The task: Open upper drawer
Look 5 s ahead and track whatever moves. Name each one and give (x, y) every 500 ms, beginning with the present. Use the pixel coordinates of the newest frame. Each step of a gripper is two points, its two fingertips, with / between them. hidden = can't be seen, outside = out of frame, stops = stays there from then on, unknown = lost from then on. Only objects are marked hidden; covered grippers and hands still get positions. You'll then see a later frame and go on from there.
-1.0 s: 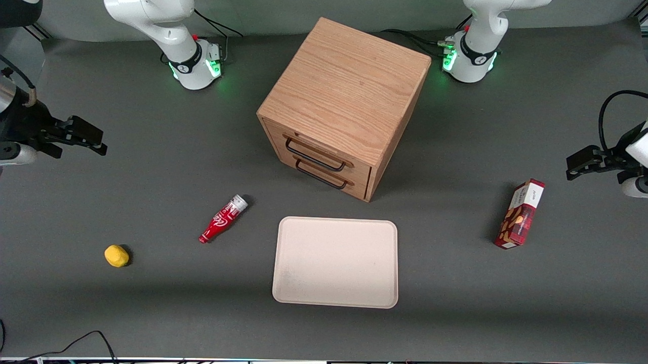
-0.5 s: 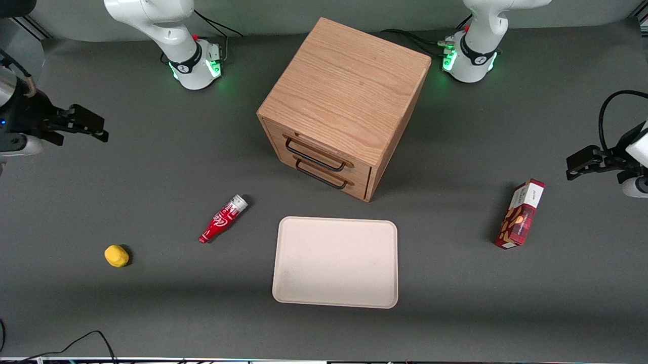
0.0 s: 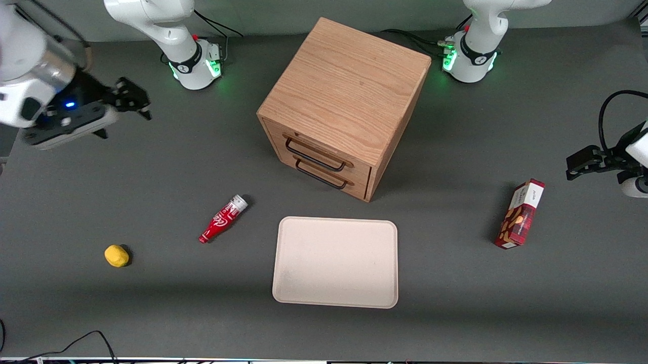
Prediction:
upper wooden drawer with black handle: (335, 124) (335, 124) (335, 124) (335, 124) (335, 124) (335, 124) (335, 124) (333, 129) (318, 154) (305, 177) (305, 177)
gripper: (108, 134)/(149, 117) (188, 127)/(218, 99) (250, 164)/(271, 132) (280, 187)/(296, 155) (292, 192)/(304, 161) (296, 191)/(308, 159) (304, 189)/(315, 159) (301, 197)/(312, 166) (277, 224)/(291, 194) (251, 247)/(269, 216) (250, 235)/(273, 203)

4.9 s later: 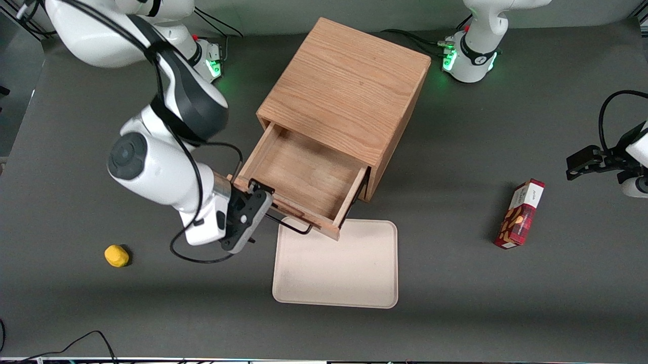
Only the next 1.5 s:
gripper: (253, 240)/(275, 208) (151, 210)/(189, 181) (57, 193)/(104, 179) (31, 183)/(73, 178)

